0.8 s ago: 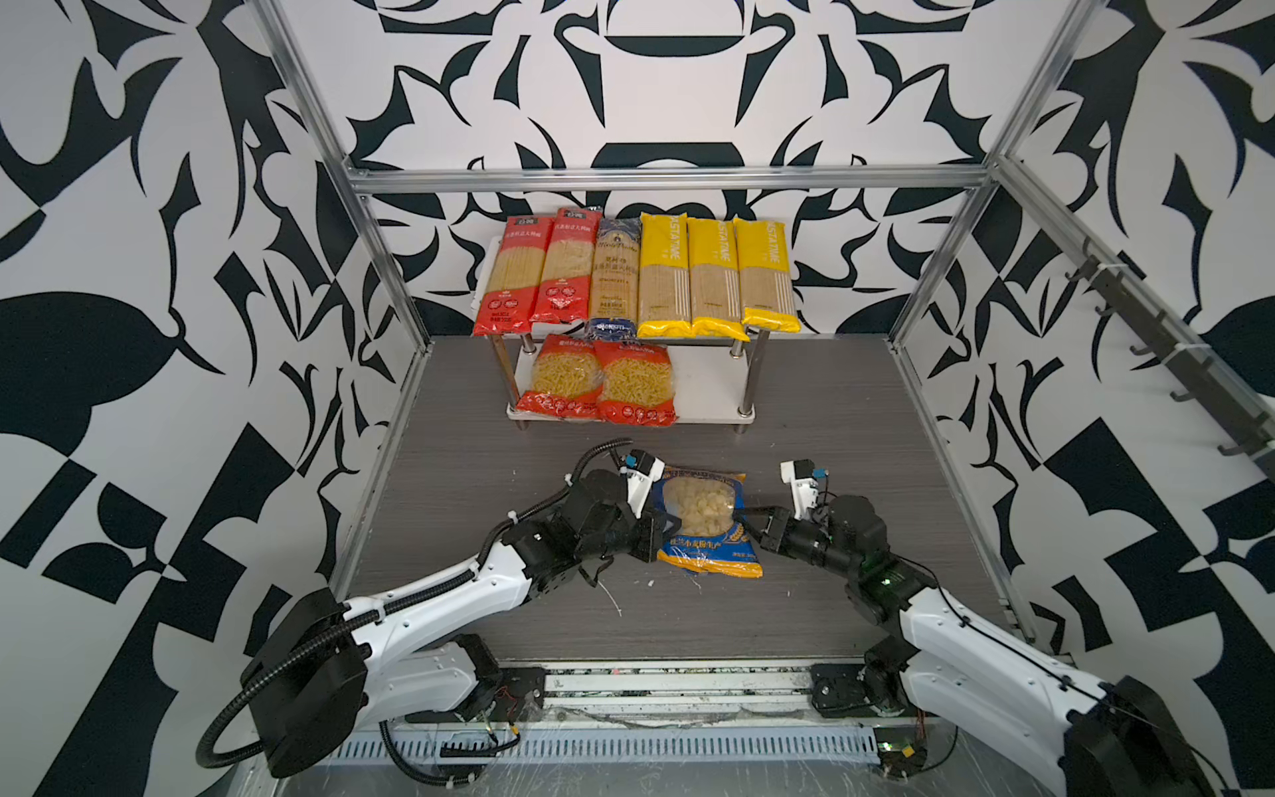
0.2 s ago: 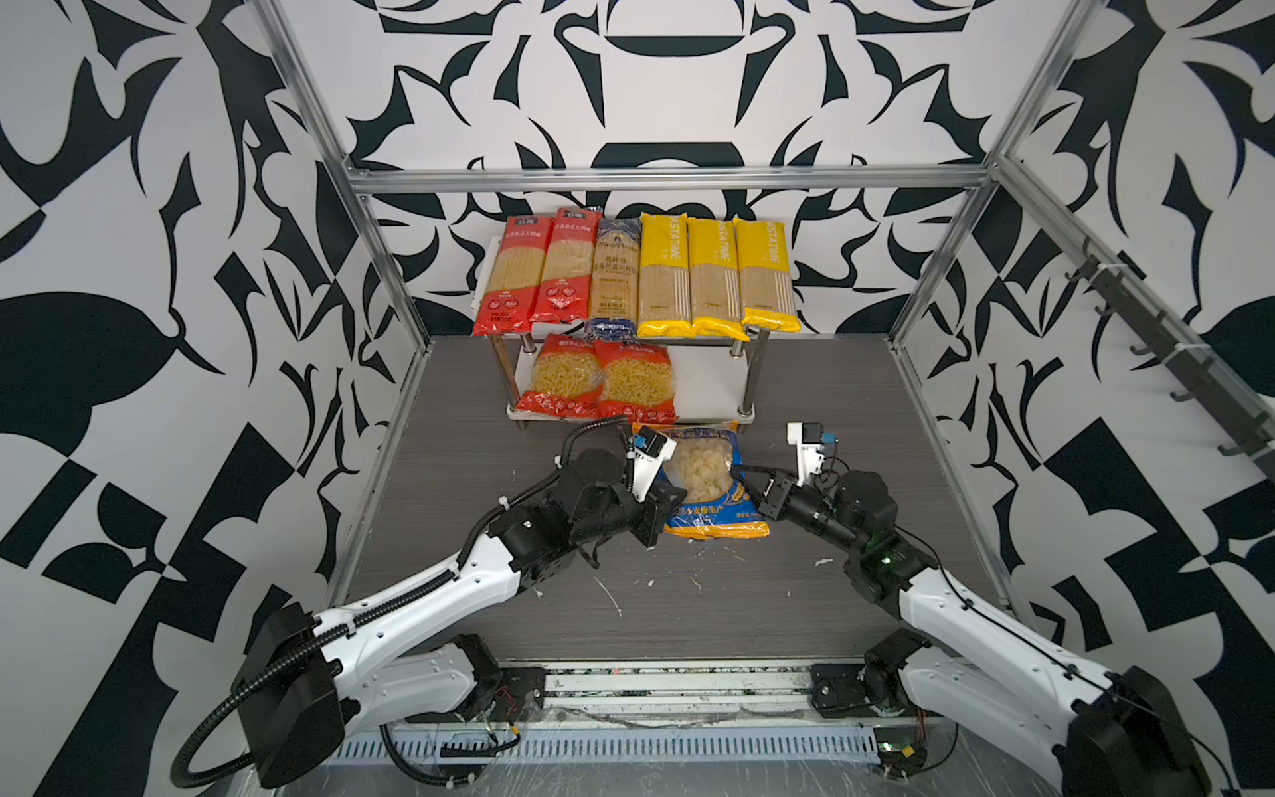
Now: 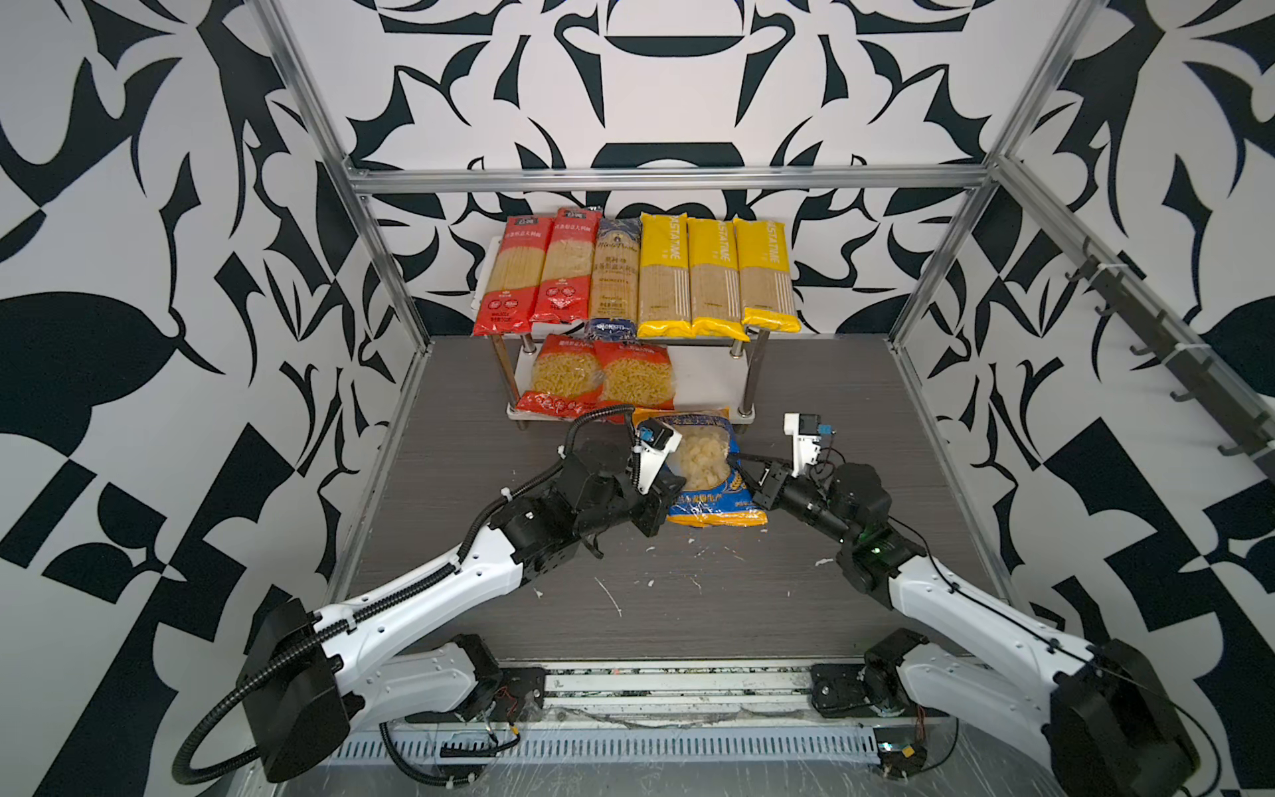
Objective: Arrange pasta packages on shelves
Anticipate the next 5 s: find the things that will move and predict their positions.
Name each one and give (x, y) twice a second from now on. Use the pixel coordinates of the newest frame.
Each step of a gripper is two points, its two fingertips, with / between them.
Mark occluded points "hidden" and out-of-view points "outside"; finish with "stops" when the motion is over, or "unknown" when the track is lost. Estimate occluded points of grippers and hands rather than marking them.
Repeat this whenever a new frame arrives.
blue and orange pasta bag: (703, 468) (693, 428) (688, 398) (695, 389) (700, 385) stops
robot's left gripper: (685, 480)/(685, 481) (681, 448)/(681, 448) (675, 414)/(676, 414) (679, 397)/(679, 397) (681, 388)/(681, 388) (692, 373)/(692, 374) (660, 377)/(683, 389) (618, 448)/(647, 459) (484, 464)/(521, 460) (460, 468)/(495, 461) (447, 459)/(495, 446)
robot's right gripper: (729, 455)/(729, 455) (722, 422)/(722, 422) (716, 389)/(716, 389) (708, 382)/(719, 380) (718, 386)/(740, 381) (735, 414)/(757, 409) (739, 433)/(760, 429) (794, 449)/(817, 453) (851, 470)/(878, 477) (839, 461)/(869, 468) (824, 458)/(870, 466)

